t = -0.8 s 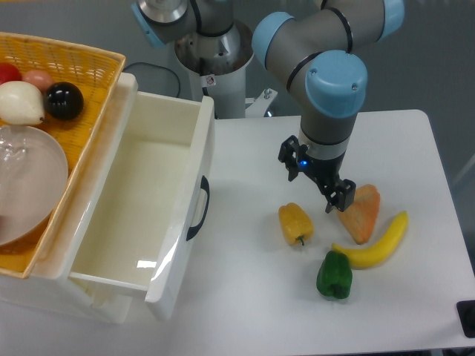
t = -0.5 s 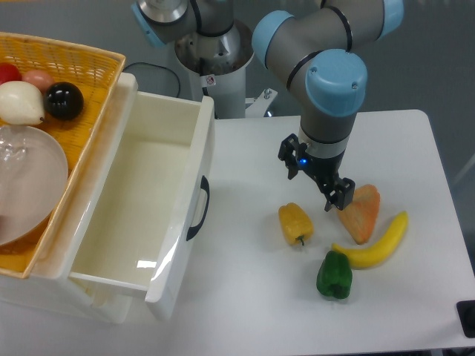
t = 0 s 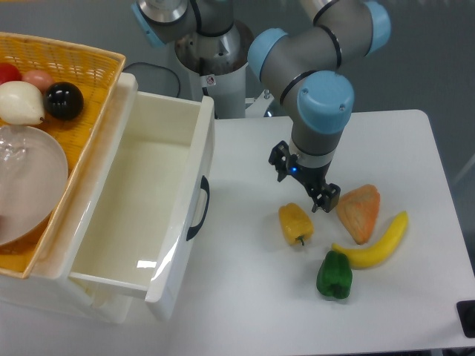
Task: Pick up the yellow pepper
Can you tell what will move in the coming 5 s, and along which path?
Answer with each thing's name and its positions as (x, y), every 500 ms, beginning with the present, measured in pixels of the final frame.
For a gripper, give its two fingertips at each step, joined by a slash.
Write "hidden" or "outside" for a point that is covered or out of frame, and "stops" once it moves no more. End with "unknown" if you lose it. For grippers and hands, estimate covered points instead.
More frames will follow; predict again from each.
yellow bell pepper: (295, 223) (295, 223) (295, 223) (295, 223) (295, 223) (295, 223) (295, 224) (295, 227) (299, 228) (301, 220) (296, 204)
gripper: (314, 207)/(283, 179) (325, 203)/(286, 188) (324, 207)/(283, 206) (312, 218)/(273, 216) (317, 223)/(279, 222) (319, 225)/(281, 224) (314, 228)/(277, 226) (300, 229)/(286, 229) (302, 233)/(299, 233) (307, 223)/(303, 222) (299, 205)/(297, 203)

